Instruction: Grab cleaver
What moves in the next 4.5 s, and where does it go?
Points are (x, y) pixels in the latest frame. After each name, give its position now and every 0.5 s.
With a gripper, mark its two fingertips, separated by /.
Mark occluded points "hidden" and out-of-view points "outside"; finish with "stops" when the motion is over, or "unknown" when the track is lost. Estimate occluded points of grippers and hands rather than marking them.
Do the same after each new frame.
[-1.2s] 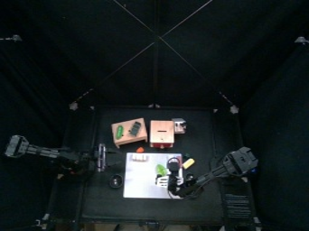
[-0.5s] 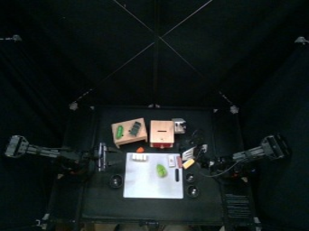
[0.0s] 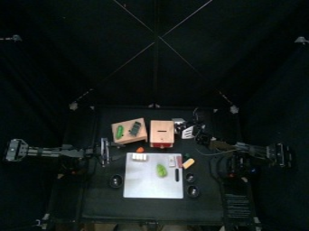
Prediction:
right gripper: (174, 128)/(182, 123) (176, 127)/(184, 123) (176, 127)/(183, 124) (176, 127)/(181, 125) (176, 127)/(180, 126) (177, 126)/(179, 126) (177, 126)/(179, 125) (176, 126)/(178, 126) (174, 128)/(176, 128) (173, 130)/(175, 129)

